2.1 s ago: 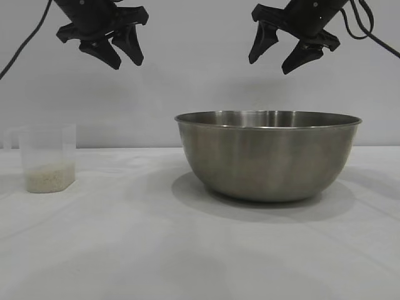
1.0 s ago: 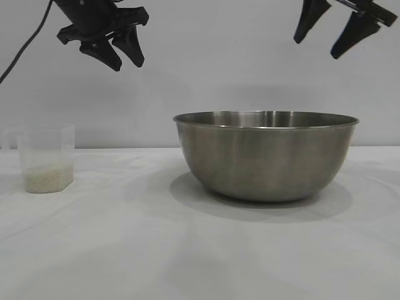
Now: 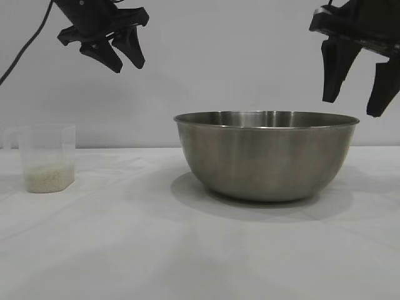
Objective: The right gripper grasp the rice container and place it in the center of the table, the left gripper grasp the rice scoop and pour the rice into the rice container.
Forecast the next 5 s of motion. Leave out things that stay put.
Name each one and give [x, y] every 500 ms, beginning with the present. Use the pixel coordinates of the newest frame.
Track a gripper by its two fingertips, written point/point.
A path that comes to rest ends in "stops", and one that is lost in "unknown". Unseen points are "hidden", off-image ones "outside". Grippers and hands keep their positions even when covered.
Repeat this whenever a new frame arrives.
steel bowl: [267, 152] [267, 152] [267, 152] [242, 150] [232, 151] [227, 152] stops
left gripper: [119, 73]/[141, 68] [119, 73]/[141, 69] [119, 73]/[141, 69] [119, 73]/[141, 69] [119, 73]/[141, 69] [119, 74]/[141, 70] [119, 75]/[141, 71] [118, 75]/[141, 71] [117, 75]/[140, 71] [117, 75]/[139, 71] [101, 58]/[125, 54]
right gripper: [328, 102]/[373, 116] [328, 122]/[362, 131] [338, 136]/[351, 139] [307, 132]/[328, 139] [285, 126]/[321, 137] [305, 77]/[344, 87] [371, 69]/[399, 77] outside outside outside outside

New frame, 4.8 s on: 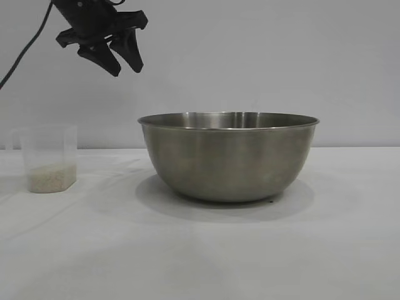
clear plastic measuring cup: [47, 157] [47, 157] [47, 157] [47, 157] [47, 157] [47, 157] [47, 157] [47, 157] [47, 157] [47, 157] [58, 157]
white rice: [49, 178] [49, 178] [49, 178] [49, 178] [49, 178] [49, 178] [49, 178] [49, 178] [49, 178] [49, 178] [59, 178]
left gripper: [116, 76]/[139, 73] [70, 18]/[97, 16] [10, 32]/[43, 33] outside outside outside [7, 153]/[0, 157] [18, 157]/[10, 167] [25, 159]/[12, 166] [37, 154]/[23, 160] [53, 146]/[42, 147]

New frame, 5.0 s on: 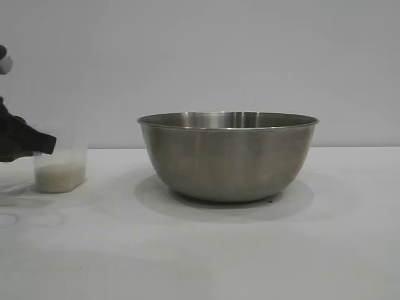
clear plastic measuring cup: [59, 157] [85, 82] [149, 38] [170, 59] [189, 75] [198, 77] [201, 65] [152, 61] [86, 79] [60, 112] [61, 148]
white rice: [59, 178] [85, 101] [141, 57] [160, 73] [196, 97] [212, 116] hidden hidden hidden hidden hidden
left gripper: [54, 145]/[43, 146] [77, 65]/[69, 65] [153, 5]/[147, 7] [196, 25]/[193, 32] [228, 41]/[224, 49] [239, 47]/[234, 55] [236, 35]/[232, 43] [169, 30]/[166, 36] [91, 51]/[84, 53] [61, 91]/[52, 93] [56, 130]/[47, 132]

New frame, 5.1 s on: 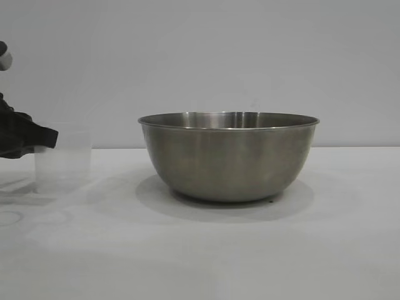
left gripper: [56, 139]/[46, 141] [28, 152]/[13, 145] [4, 21]/[0, 22] outside outside outside outside outside outside outside outside

